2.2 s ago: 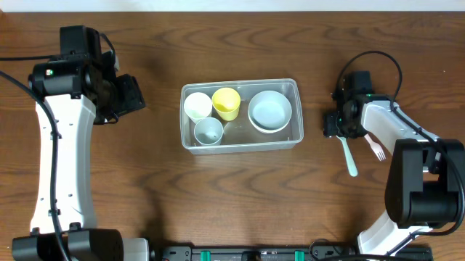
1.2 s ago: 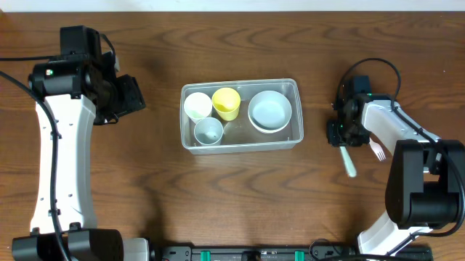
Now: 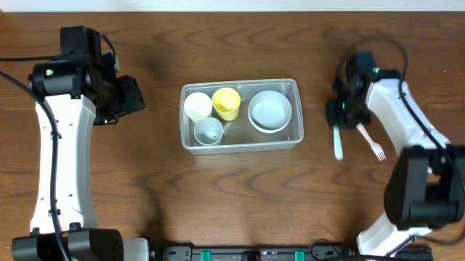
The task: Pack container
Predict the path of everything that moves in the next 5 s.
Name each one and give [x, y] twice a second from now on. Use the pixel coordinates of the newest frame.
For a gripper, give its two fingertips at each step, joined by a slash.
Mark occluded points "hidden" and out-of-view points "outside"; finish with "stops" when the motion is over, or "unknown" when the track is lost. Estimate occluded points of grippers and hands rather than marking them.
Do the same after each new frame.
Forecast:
mint green spoon: [336, 130] [279, 107] [259, 130] [256, 140] stops
robot's right gripper: [332, 121]/[335, 121] [271, 105]/[272, 102] [252, 128]/[252, 125] [249, 134]/[252, 119] [296, 86]/[319, 74] [387, 128]/[418, 135] [379, 130]/[408, 132] [373, 154]/[398, 142] [373, 158]/[396, 145] [367, 154]/[389, 141] [364, 154]/[384, 142]

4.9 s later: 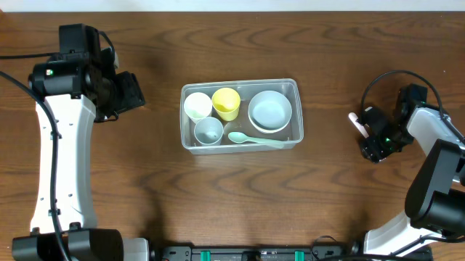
pale pink fork: [367, 136] [367, 136] [366, 135] [366, 135] [347, 98] [273, 81] [248, 114] [244, 128] stops
robot's left gripper: [118, 104]/[141, 97] [118, 103]/[141, 97] [118, 103]/[141, 97] [118, 104]/[141, 97] [118, 103]/[141, 97] [118, 104]/[141, 97] [118, 105]/[141, 98] [118, 106]/[141, 99] [128, 94]/[158, 93] [128, 78]/[167, 82] [119, 93]/[162, 97]
robot's right gripper: [364, 154]/[384, 142] [369, 153]/[380, 146] [371, 152]/[379, 147] [372, 148]/[379, 145] [357, 99]/[364, 96] [277, 104]/[280, 97] [267, 121]/[268, 111] [263, 132]/[267, 106] [277, 78]/[309, 58] [328, 63]/[366, 60] [343, 79]/[384, 81]

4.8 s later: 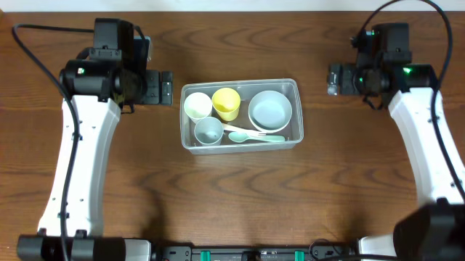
robot's left gripper: [127, 86]/[167, 90] [109, 131]/[155, 136] [107, 163]/[153, 165] [107, 163]/[153, 165] [107, 163]/[153, 165] [107, 163]/[153, 165] [107, 163]/[153, 165] [107, 163]/[153, 165] [112, 171]/[157, 173] [120, 143]/[161, 144] [124, 146]/[163, 146]
robot's right gripper: [330, 78]/[368, 79] [358, 110]/[402, 115] [355, 153]/[396, 163] [355, 156]/[395, 166] [359, 163]/[399, 172] [347, 140]/[386, 142] [333, 147]/[373, 143] stops

